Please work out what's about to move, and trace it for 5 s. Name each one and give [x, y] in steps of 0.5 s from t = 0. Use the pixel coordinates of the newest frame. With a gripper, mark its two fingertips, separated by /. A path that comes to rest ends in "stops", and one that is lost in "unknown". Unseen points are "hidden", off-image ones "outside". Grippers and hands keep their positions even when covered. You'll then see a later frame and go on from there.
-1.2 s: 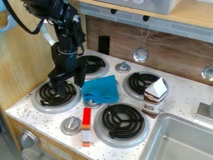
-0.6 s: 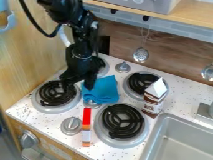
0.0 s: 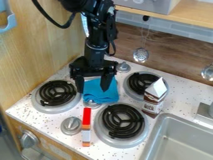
red and orange box: [87, 127] [87, 127] [87, 127] [87, 127] [83, 127] [80, 116] [76, 105] [70, 98] [56, 110] [52, 111] [49, 111]
black robot gripper: [81, 93]/[104, 92] [84, 101]/[109, 101] [82, 115]/[108, 117] [72, 125]/[99, 129] [69, 135]/[89, 136] [69, 124]/[86, 124] [69, 113]/[82, 113] [65, 107]/[77, 106] [49, 119]/[62, 118] [46, 119]/[58, 118] [41, 121]/[55, 118]

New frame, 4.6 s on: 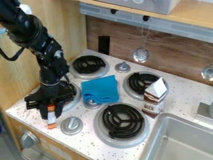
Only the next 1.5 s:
red and orange box: [52, 111] [48, 111] stops
black robot gripper: [45, 119]/[57, 118] [40, 121]/[55, 118] [36, 121]/[58, 115] [37, 113]/[63, 106]

